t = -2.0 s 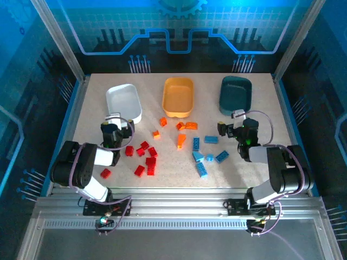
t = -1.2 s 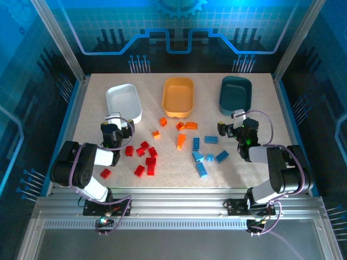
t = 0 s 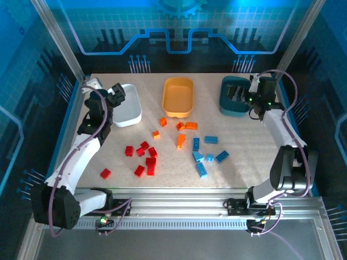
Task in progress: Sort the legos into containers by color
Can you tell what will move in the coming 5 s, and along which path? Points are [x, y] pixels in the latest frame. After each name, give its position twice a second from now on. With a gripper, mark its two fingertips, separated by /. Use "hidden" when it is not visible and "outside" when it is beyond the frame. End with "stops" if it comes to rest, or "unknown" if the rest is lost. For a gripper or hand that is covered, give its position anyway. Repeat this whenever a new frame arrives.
white container: [124, 105] [124, 105] [124, 105] [125, 105] [132, 103] [141, 100] [146, 99] [146, 99] [144, 99] stops
dark teal container: [235, 96] [235, 96] [235, 96] [231, 97] [224, 98] [217, 98] [212, 98] [209, 97] stops
robot's left gripper: [96, 96]/[115, 86] [126, 102]/[130, 100] [131, 108]/[139, 103] [138, 108]/[141, 106] [149, 107]/[150, 107] [157, 103]/[161, 102] [150, 101]/[160, 100] [148, 111]/[155, 108] [154, 110]/[160, 107] [149, 100]/[159, 96] [147, 131]/[157, 127]
robot's right gripper: [231, 91]/[248, 95] [231, 97]/[237, 99] [219, 99]/[227, 102] [212, 103]/[217, 103] [198, 106]/[201, 106] [193, 108]/[200, 108] [217, 98]/[225, 99] [217, 108]/[224, 108] [215, 108]/[223, 108] [220, 99]/[240, 100] [218, 129]/[231, 131]

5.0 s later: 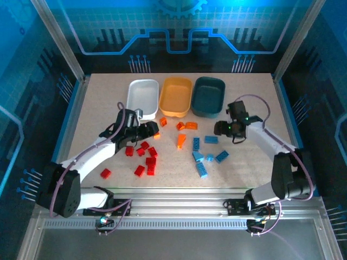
long blue lego brick: [222, 157] [222, 157] [222, 157] [223, 160] [224, 157] [212, 117] [206, 102] [204, 104] stops
long blue lego brick: [211, 140] [211, 140] [211, 140] [211, 140] [211, 140] [211, 140] [211, 140] [211, 140] [211, 140] [211, 140] [210, 132]
robot's left gripper: [147, 132]/[157, 128] [156, 142]/[165, 138] [156, 141]/[165, 137] [156, 141]/[165, 138] [154, 142]/[164, 139] [149, 137]/[161, 132] [146, 138]/[158, 132] [147, 139]/[160, 133] [153, 146]/[167, 140] [154, 148]/[168, 142] [151, 148]/[166, 142]
robot's right gripper: [218, 130]/[231, 132] [219, 152]/[234, 156] [221, 153]/[232, 157] [222, 154]/[229, 157] [223, 151]/[228, 152] [211, 103]/[217, 103] [201, 98]/[208, 98] [204, 97]/[220, 96] [203, 134]/[222, 132] [205, 140]/[217, 139] [208, 131]/[218, 130]

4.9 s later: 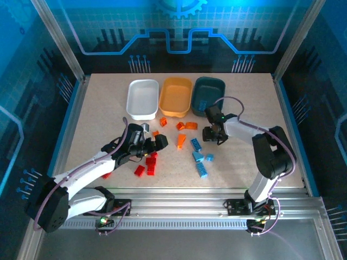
long blue lego brick: [203, 106] [203, 106] [203, 106] [202, 108] [202, 112] [202, 113] hidden [202, 113] hidden [202, 113] [202, 113]
long blue lego brick: [211, 139] [209, 106] [208, 104] hidden [209, 108] hidden [209, 108] stops
long blue lego brick: [196, 145] [196, 145] [196, 145] [196, 145] [196, 145] [196, 145] [196, 145] [197, 144] [202, 131] [209, 104] [208, 105]
robot's left gripper: [152, 148]/[166, 142] [145, 143]/[159, 135] [145, 143]/[159, 135] [145, 142]/[160, 135] [146, 142]/[160, 135] [143, 138]/[157, 131] [139, 143]/[154, 136] [137, 147]/[152, 139] [137, 132]/[152, 124] [146, 111]/[159, 105] [150, 114]/[163, 108]
robot's right gripper: [207, 137]/[218, 137] [202, 100]/[212, 99] [199, 103]/[211, 101] [197, 108]/[210, 105] [198, 110]/[211, 107] [201, 106]/[220, 102] [196, 134]/[206, 131] [193, 145]/[202, 142] [196, 129]/[201, 127] [204, 100]/[209, 100] [199, 102]/[210, 101]

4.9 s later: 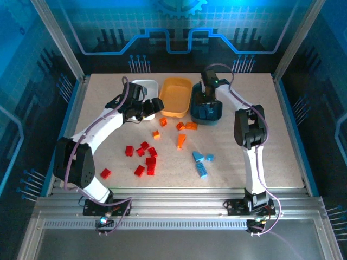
sloped blue lego brick: [198, 157] [198, 157] [198, 157] [198, 156] [202, 134] [207, 104] [201, 103] stops
small blue lego brick: [209, 158] [209, 158] [209, 158] [209, 158] [209, 158] [209, 158] [209, 158] [209, 158] [209, 158] [210, 154] [211, 150]
robot's left gripper: [149, 113]/[162, 107] [153, 133]/[166, 128] [157, 148]/[171, 144] [155, 148]/[169, 143] [149, 148]/[164, 143] [140, 147]/[155, 139] [142, 146]/[156, 138] [147, 153]/[161, 145] [155, 154]/[168, 147] [154, 153]/[167, 147] [150, 148]/[165, 142]
robot's right gripper: [199, 103]/[209, 101] [196, 113]/[209, 110] [193, 157]/[204, 150] [194, 157]/[200, 154] [190, 139]/[195, 136] [204, 100]/[210, 100] [199, 99]/[209, 97] [205, 126]/[218, 124] [204, 154]/[216, 153] [208, 156]/[214, 156] [210, 134]/[215, 134]

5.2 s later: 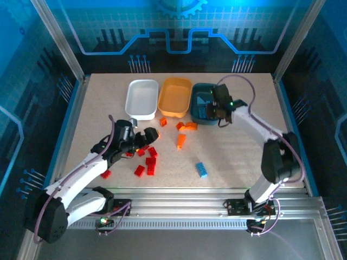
long blue lego brick: [201, 170] [201, 170] [201, 170] [201, 170] [203, 171] [205, 151] [203, 131] [200, 110] [198, 105] stops
robot's left gripper: [143, 143]/[157, 135] [141, 139]/[155, 131] [144, 138]/[157, 130] [153, 148]/[166, 141] [152, 149]/[165, 142] [146, 146]/[160, 138] [132, 143]/[145, 132] [133, 143]/[146, 131] [126, 147]/[141, 136] [124, 150]/[135, 143] [123, 153]/[133, 148]
robot's right gripper: [211, 112]/[216, 112] [204, 98]/[209, 98] [203, 99]/[213, 98] [195, 148]/[208, 143] [200, 173]/[208, 169] [202, 147]/[207, 146] [208, 109]/[213, 109] [201, 100]/[209, 99] [198, 105]/[209, 104] [195, 128]/[205, 125] [194, 131]/[204, 128]

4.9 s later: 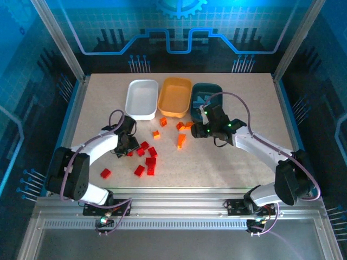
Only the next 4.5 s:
red lego brick: [129, 151] [129, 153] [131, 136] [141, 111] [145, 109] stops
long orange lego brick: [181, 141] [181, 141] [181, 141] [181, 141] [181, 141] [181, 141] [181, 142] [180, 138] [177, 126] [175, 109]
robot's left gripper: [123, 153]/[134, 148] [124, 151]/[130, 149] [125, 142]/[130, 139] [137, 105]/[142, 103] [138, 103]/[146, 100] [135, 108]/[148, 103] [128, 142]/[143, 133] [128, 140]/[143, 131] [130, 140]/[144, 132] [119, 148]/[133, 136]
robot's right gripper: [194, 130]/[204, 128] [193, 131]/[202, 129] [192, 131]/[202, 129] [192, 132]/[201, 129] [189, 134]/[199, 131] [181, 140]/[194, 136] [176, 141]/[187, 140] [178, 140]/[183, 139] [170, 105]/[175, 103] [171, 103]/[178, 100]

